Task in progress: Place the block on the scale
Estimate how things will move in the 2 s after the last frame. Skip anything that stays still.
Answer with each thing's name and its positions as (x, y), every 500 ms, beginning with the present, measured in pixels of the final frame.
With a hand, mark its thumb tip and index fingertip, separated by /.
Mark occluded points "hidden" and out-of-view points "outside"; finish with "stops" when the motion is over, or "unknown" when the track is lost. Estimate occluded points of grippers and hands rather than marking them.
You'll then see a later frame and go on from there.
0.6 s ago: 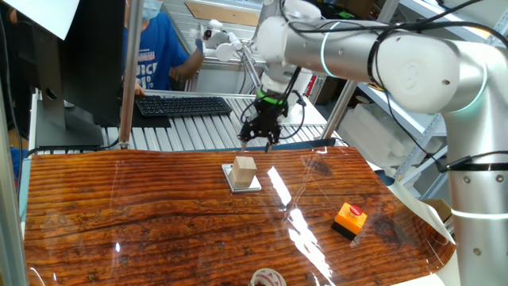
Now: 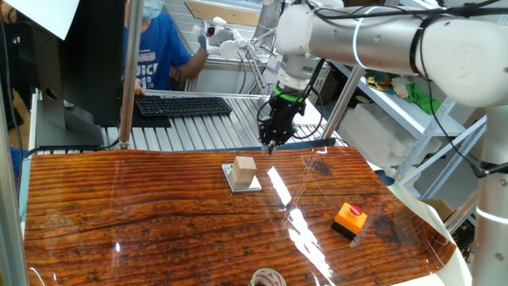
human hand on the left: (143, 90)/(144, 95) (143, 90)/(144, 95) (144, 91)/(144, 95) (148, 83)/(151, 89) (184, 88)/(190, 96)
human hand on the right: (201, 38)/(210, 33) (203, 67)/(214, 68) (198, 92)/(210, 99) (209, 76)/(221, 76) (205, 55)/(216, 49)

